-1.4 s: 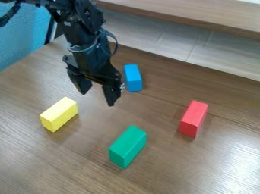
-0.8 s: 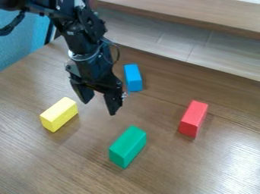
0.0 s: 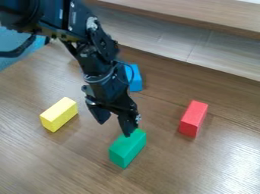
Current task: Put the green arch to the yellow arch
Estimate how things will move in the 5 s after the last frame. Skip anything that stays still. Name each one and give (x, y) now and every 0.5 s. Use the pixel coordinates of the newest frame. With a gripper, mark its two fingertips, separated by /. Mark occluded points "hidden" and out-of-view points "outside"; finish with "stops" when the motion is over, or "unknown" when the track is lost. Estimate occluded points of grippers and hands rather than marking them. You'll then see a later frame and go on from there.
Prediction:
green block: (128, 147) (128, 147) (128, 147) (118, 140) (108, 132) (90, 119) (73, 106) (64, 97) (57, 92) (52, 94) (48, 96)
black robot gripper: (102, 124)/(128, 136) (108, 133)/(134, 147) (113, 149)/(135, 162) (103, 143)/(124, 155) (93, 136)/(113, 148) (75, 123)/(95, 134) (58, 112)/(80, 122) (49, 104)/(71, 113) (42, 99)/(65, 107) (38, 101)/(59, 109) (34, 103)/(55, 111)

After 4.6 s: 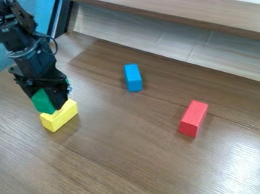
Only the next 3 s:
green block: (51, 95) (48, 96) (47, 97) (47, 100) (50, 101) (51, 102) (52, 103)
black robot gripper: (37, 102)/(58, 110) (34, 103)/(55, 111) (32, 104)/(53, 112) (33, 106)/(54, 114) (36, 107)/(56, 115) (37, 109)/(58, 117) (36, 111)/(61, 118)

